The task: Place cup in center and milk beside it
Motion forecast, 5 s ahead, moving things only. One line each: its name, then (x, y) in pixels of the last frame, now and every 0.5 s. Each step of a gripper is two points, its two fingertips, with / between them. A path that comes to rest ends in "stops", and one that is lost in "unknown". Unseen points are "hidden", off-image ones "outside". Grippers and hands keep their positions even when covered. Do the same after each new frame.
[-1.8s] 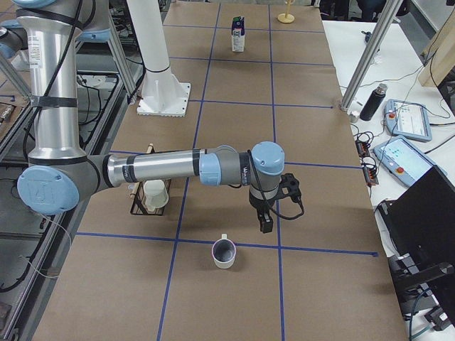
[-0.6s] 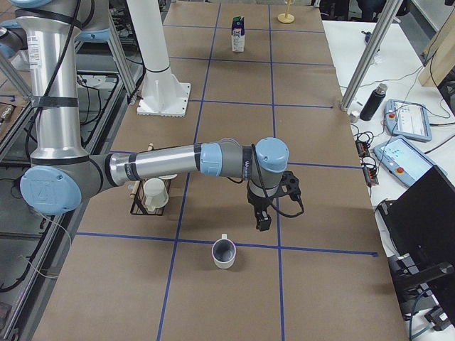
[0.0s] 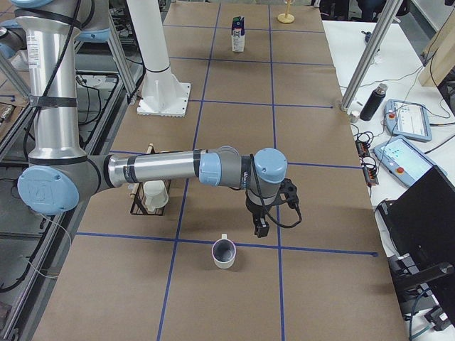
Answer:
white mug with dark interior: (224, 253) (224, 253) (224, 253) (224, 253) (229, 250) (240, 229) (261, 152) (263, 104) (261, 102) (259, 101) hidden
left gripper: (263, 237)/(260, 234) (251, 259)/(248, 256) (239, 276)/(237, 273) (230, 283)/(229, 279) (235, 277)/(233, 273) (248, 246)/(246, 243) (266, 159)/(263, 157) (267, 108)/(264, 107) (270, 104)/(267, 103) (274, 100)/(271, 98) (274, 112)/(271, 110)

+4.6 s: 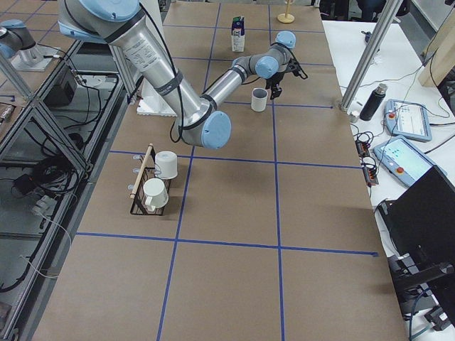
blue and white milk carton: (238, 35) (238, 35) (238, 35) (240, 38) (252, 52) (263, 66) (269, 78) (268, 85) stops
left gripper: (274, 99)/(272, 97) (274, 116)/(271, 115) (273, 133)/(271, 132) (273, 149)/(270, 148) (271, 161)/(268, 160) (270, 173)/(266, 171) (269, 180)/(265, 178) (268, 180)/(265, 178) (268, 187)/(265, 185) (268, 194)/(265, 191) (259, 203)/(257, 200)
right gripper: outside outside outside (240, 24)/(240, 21) (252, 38)/(252, 35) (264, 52)/(264, 49) (270, 63)/(270, 61) (269, 71)/(269, 68) (266, 49)/(265, 46) (262, 27)/(261, 25) (255, 21)/(254, 19)

